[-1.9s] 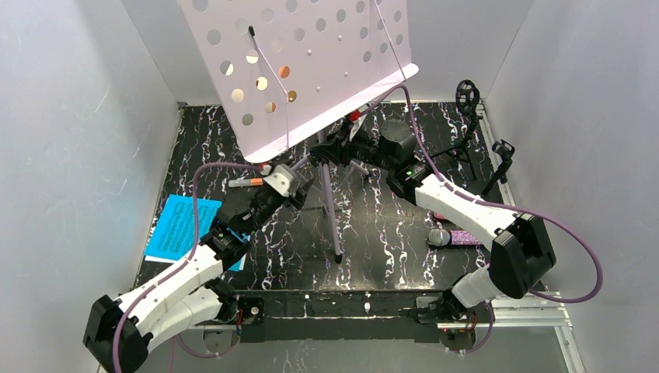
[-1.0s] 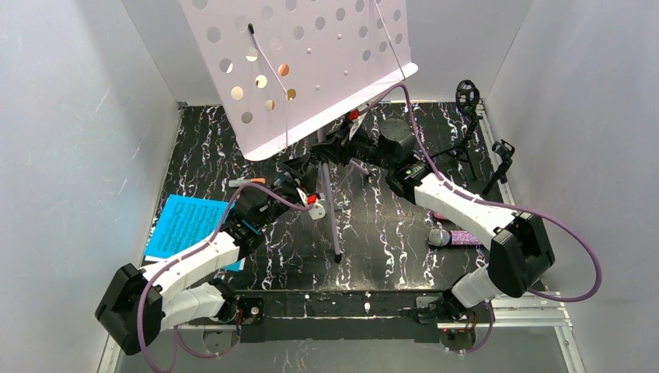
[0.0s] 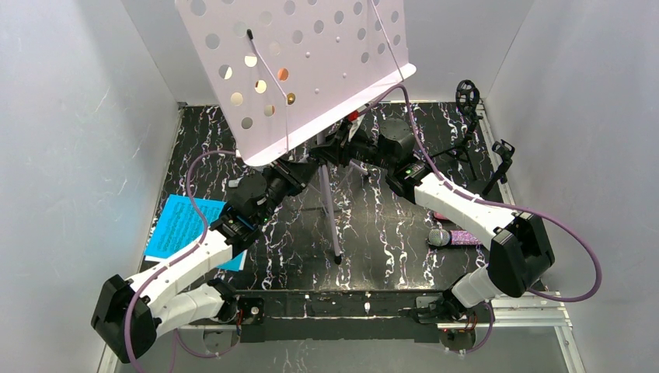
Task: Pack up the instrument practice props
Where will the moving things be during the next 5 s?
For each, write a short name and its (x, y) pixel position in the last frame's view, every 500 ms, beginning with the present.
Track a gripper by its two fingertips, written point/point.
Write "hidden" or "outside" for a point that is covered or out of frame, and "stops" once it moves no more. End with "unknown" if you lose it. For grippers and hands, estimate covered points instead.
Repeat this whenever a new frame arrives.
robot's left gripper: (316, 165)/(317, 164) (302, 171)/(306, 162) (295, 162)/(312, 178) (307, 158)/(314, 175) (312, 160)/(315, 168) (314, 164)/(315, 165) (316, 164)/(316, 163) (296, 165)/(309, 163) (298, 163)/(313, 184) (313, 162)/(318, 178) (313, 162)/(314, 164)

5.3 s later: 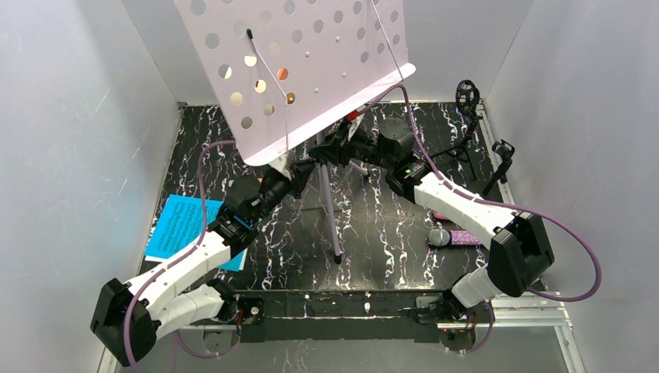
robot's left gripper: (312, 163)/(314, 163) (313, 166)/(315, 162) (299, 163)/(315, 167) (306, 162)/(316, 183) (314, 161)/(318, 172) (310, 166)/(311, 168) (305, 164)/(311, 169) (310, 156)/(318, 162) (310, 158)/(311, 158) (301, 162)/(304, 157) (290, 164)/(308, 173)

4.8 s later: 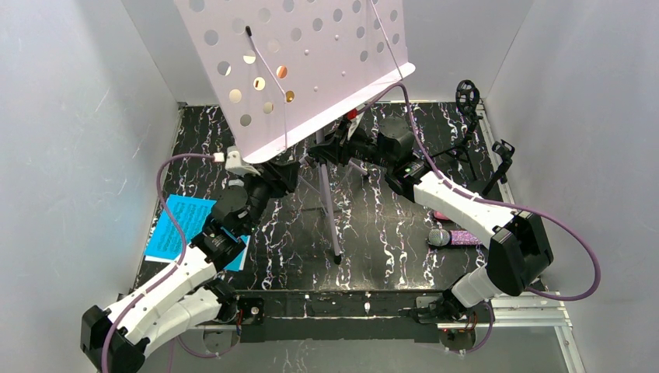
robot's left gripper: (285, 163)/(298, 161) (298, 158)/(312, 176) (313, 159)/(320, 173) (312, 160)/(313, 161) (315, 162)/(316, 162) (300, 149)/(309, 148) (303, 122)/(316, 128) (311, 117)/(322, 128) (319, 116)/(327, 126) (329, 126)/(331, 129) (336, 129)/(339, 133)
robot's right gripper: (312, 147)/(315, 141) (312, 147)/(315, 141) (312, 146)/(315, 141) (312, 146)/(315, 141) (312, 146)/(315, 141) (312, 146)/(315, 141) (313, 143)/(316, 138) (313, 144)/(316, 139) (312, 146)/(315, 141) (312, 147)/(315, 141) (323, 167)/(340, 149)

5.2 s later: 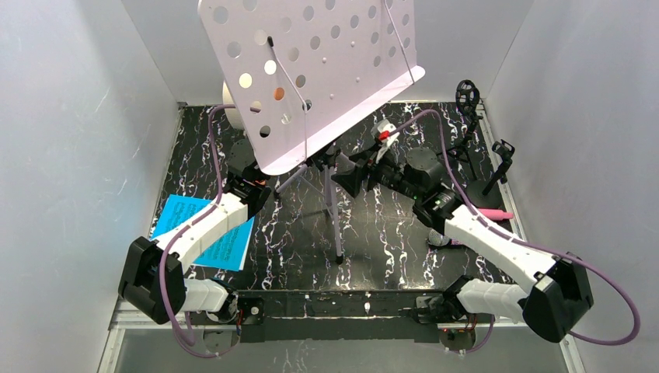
lilac perforated music stand: (316, 90) (314, 89) (312, 89) (315, 92) (315, 92) (307, 103) (310, 111) (321, 102) (321, 104) (321, 104) (301, 107)
robot's left gripper: (339, 130)/(342, 134) (340, 130)/(342, 134) (339, 130)/(341, 133) (343, 134)/(346, 137) (343, 137)/(346, 140) (336, 149)/(338, 152) (336, 148)/(339, 151) (333, 134)/(343, 145) (341, 133)/(346, 139) (343, 136)/(346, 139) (326, 139)/(329, 141)
robot's right gripper: (331, 176)/(348, 158) (325, 208)/(336, 197) (329, 200)/(330, 199) (332, 197)/(333, 195) (331, 192)/(333, 190) (327, 197)/(334, 189) (329, 186)/(331, 183) (333, 180)/(335, 178) (331, 183)/(333, 181) (330, 182)/(332, 179) (322, 183)/(324, 180)

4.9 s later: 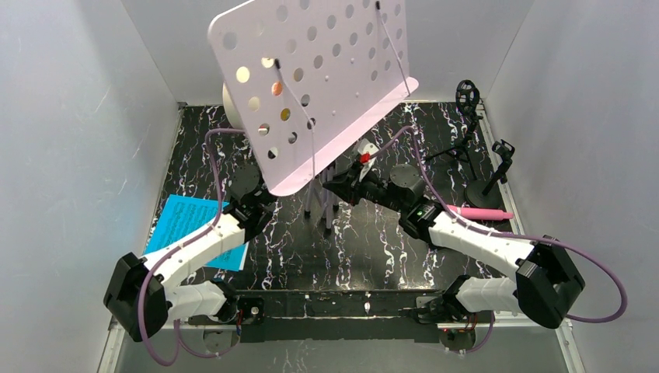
lilac perforated music stand: (315, 103) (262, 119) (285, 108) (300, 103) (318, 96) (331, 109) (342, 140) (351, 157) (361, 160) (369, 166) (370, 168)
robot's left gripper: (336, 136)/(339, 139) (307, 142)/(311, 145) (315, 135)/(319, 137) (318, 133)/(321, 135) (332, 129)/(336, 131) (345, 147)/(348, 147) (354, 167)/(357, 166) (360, 179)/(362, 178) (367, 176)/(370, 174) (357, 184)/(365, 179) (311, 182)/(321, 172)
robot's right gripper: (324, 181)/(326, 178) (314, 188)/(328, 167) (304, 193)/(319, 171) (294, 189)/(309, 173) (305, 195)/(315, 186) (324, 218)/(335, 213) (338, 232)/(350, 231) (349, 236)/(361, 237) (354, 228)/(366, 230) (360, 218)/(374, 222) (356, 211)/(377, 217)

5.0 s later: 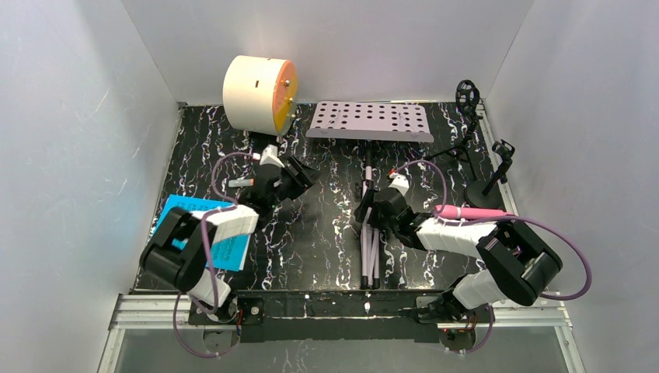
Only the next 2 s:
robot's left gripper: (311, 182)/(322, 173) (259, 172)/(283, 161) (182, 175)/(215, 167) (157, 197)/(192, 189) (163, 197)/(198, 189)
robot's right gripper: (356, 212)/(377, 217) (369, 197)/(397, 201) (421, 171)/(454, 176) (462, 181)/(496, 186) (460, 184)/(494, 189)

